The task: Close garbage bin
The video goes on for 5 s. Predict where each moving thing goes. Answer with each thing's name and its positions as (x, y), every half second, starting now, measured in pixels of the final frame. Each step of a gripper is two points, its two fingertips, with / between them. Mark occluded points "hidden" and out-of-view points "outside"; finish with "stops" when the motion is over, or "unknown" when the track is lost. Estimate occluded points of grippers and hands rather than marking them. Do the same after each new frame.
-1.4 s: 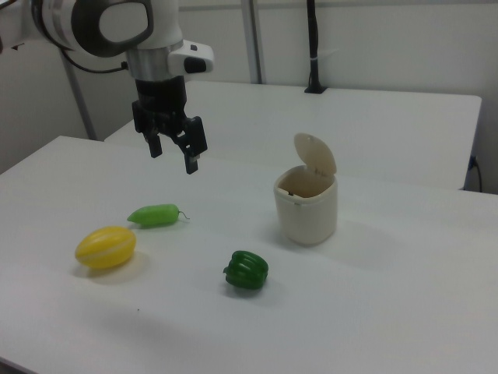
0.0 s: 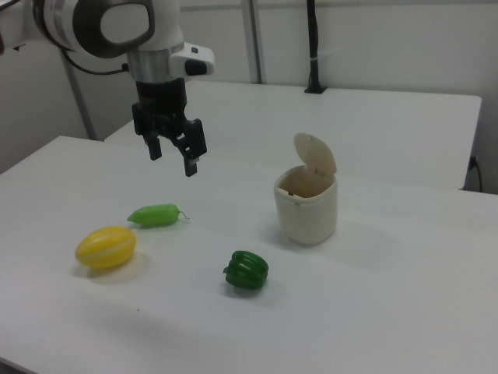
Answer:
black robot gripper: (156, 158)/(191, 175) (176, 155)/(202, 166) (197, 151)/(213, 158) (218, 142)/(227, 146) (242, 116)/(250, 119) (265, 103)/(272, 106) (289, 91)/(294, 94) (299, 108)/(304, 106) (305, 121)/(311, 119) (309, 134)/(315, 132) (303, 148)/(308, 148)

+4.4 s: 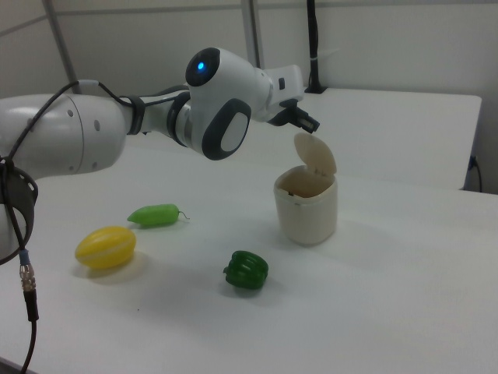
cream garbage bin lid: (315, 154) (312, 162) (309, 169) (307, 175) (306, 179) stops
black robot gripper: (310, 131)/(316, 129) (304, 145)/(309, 145) (298, 160)/(302, 160) (294, 170)/(299, 171) (293, 177)/(297, 177) (292, 182)/(296, 183) (290, 181)/(294, 182) (279, 163)/(283, 164) (229, 163)/(243, 168) (179, 163)/(202, 173) (130, 164)/(163, 178)

